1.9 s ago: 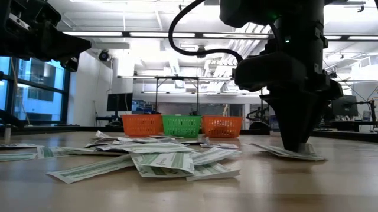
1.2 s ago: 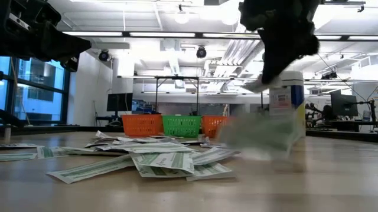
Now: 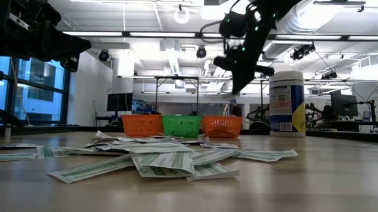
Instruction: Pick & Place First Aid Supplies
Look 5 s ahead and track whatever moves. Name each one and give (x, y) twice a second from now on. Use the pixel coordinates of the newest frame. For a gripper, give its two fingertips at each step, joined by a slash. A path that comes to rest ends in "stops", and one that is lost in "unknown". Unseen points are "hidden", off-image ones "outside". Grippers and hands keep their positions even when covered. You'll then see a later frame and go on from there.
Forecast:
green and white bandage packet: (229, 95) (224, 112) (221, 122) hidden hidden hidden hidden hidden hidden hidden hidden
green and white bandage packet: (263, 154) (263, 154) (263, 154) (263, 154) (263, 154) (263, 154) (263, 154) (263, 154) (263, 154) (263, 154) (254, 153)
robot's right gripper: (234, 95)/(234, 95) (223, 116)/(223, 116) (219, 117)/(224, 118) (214, 115)/(225, 117) (210, 100)/(220, 104) (209, 90)/(216, 92) (225, 77)/(229, 82) (273, 73)/(262, 82) (280, 140)/(256, 138) (281, 151)/(267, 148) (284, 169)/(276, 165)

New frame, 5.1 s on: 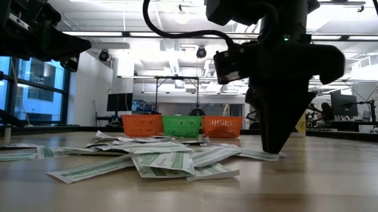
green and white bandage packet: (252, 153) (244, 134) (235, 116) (226, 94) (224, 83) (233, 86) (230, 100) (224, 117) (223, 119) stops
green and white bandage packet: (251, 154) (254, 151) (278, 156) (282, 157) stops
green and white bandage packet: (208, 157) (221, 147) (238, 160) (241, 163) stops
robot's right gripper: (283, 169)/(277, 165) (281, 168)/(281, 168) (256, 126)/(256, 126) (237, 110)/(237, 110) (240, 86)/(240, 86) (243, 90)/(243, 90) (229, 107)/(229, 107) (225, 114)/(227, 115) (223, 106)/(231, 108) (230, 85)/(236, 89) (253, 89)/(257, 95)

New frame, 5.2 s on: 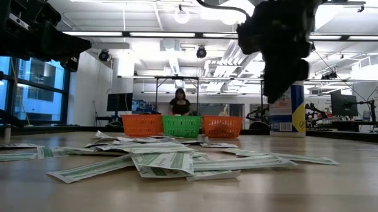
green and white bandage packet: (282, 157) (282, 157) (282, 157) (282, 157) (282, 157) (281, 156) (277, 155) (272, 154) (268, 151) (251, 119) (240, 99)
green and white bandage packet: (241, 163) (241, 163) (241, 163) (241, 163) (241, 163) (242, 162) (248, 161) (253, 160) (256, 159) (234, 129) (222, 110)
green and white bandage packet: (166, 161) (166, 161) (166, 161) (166, 161) (166, 161) (167, 161) (174, 161) (180, 161) (185, 161) (186, 151) (189, 153)
green and white bandage packet: (94, 168) (94, 168) (94, 168) (94, 168) (94, 168) (95, 168) (96, 168) (97, 168) (94, 168) (86, 168) (85, 169)
robot's right gripper: (266, 96)/(270, 103) (278, 94)/(288, 103) (264, 100)/(282, 109) (236, 97)/(263, 109) (225, 112)/(274, 127) (252, 130)/(298, 135) (268, 158)/(314, 156) (274, 177)/(310, 173) (283, 174)/(291, 172) (264, 124)/(265, 124) (250, 101)/(251, 101)

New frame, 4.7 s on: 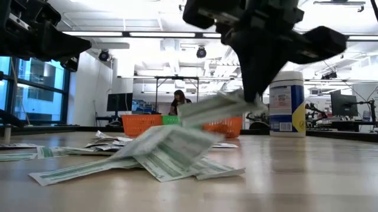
green and white bandage packet: (241, 100) (240, 99) (252, 102) (273, 122) (257, 140) (236, 117) (219, 100) (221, 108) (223, 115) hidden hidden
green and white bandage packet: (221, 110) (223, 110) (234, 113) (251, 134) (248, 158) stops
green and white bandage packet: (188, 144) (189, 158) stops
robot's right gripper: (252, 102)/(252, 102) (252, 102)/(253, 102) (266, 104)/(266, 104) (289, 122)/(291, 122) (274, 142)/(274, 142) (237, 101)/(238, 101) (227, 102)/(227, 102) (230, 108)/(230, 108) (227, 115)/(227, 115) (223, 113)/(223, 111) (218, 109)/(218, 109)

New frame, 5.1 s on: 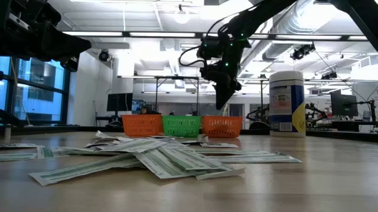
small white sachet: (219, 145) (219, 145) (219, 145) (219, 145) (219, 145) (218, 145) (217, 145) (216, 145) (215, 143) (204, 126) (181, 92)
robot's right gripper: (219, 109)/(219, 109) (220, 124)/(220, 124) (219, 107)/(219, 107) (213, 91)/(213, 91) (223, 87)/(222, 88) (237, 105)/(228, 108) (226, 138)/(217, 136) (229, 162)/(224, 158) (228, 159)/(227, 158) (223, 142)/(223, 142) (178, 86)/(178, 86)

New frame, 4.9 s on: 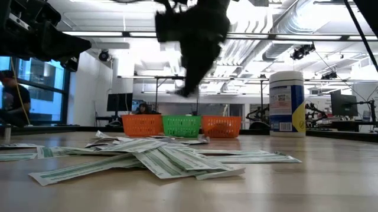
small white sachet: (182, 93) (178, 87) (179, 96) (182, 111) (182, 116) hidden hidden hidden hidden hidden hidden
robot's right gripper: (187, 96)/(187, 96) (172, 79)/(172, 79) (185, 99)/(186, 99) (185, 114)/(186, 115) (183, 115)/(185, 115) (182, 114)/(186, 116) (176, 105)/(186, 110) (182, 96)/(196, 102) (195, 104)/(212, 109) (200, 132)/(220, 134) (205, 145)/(218, 146)

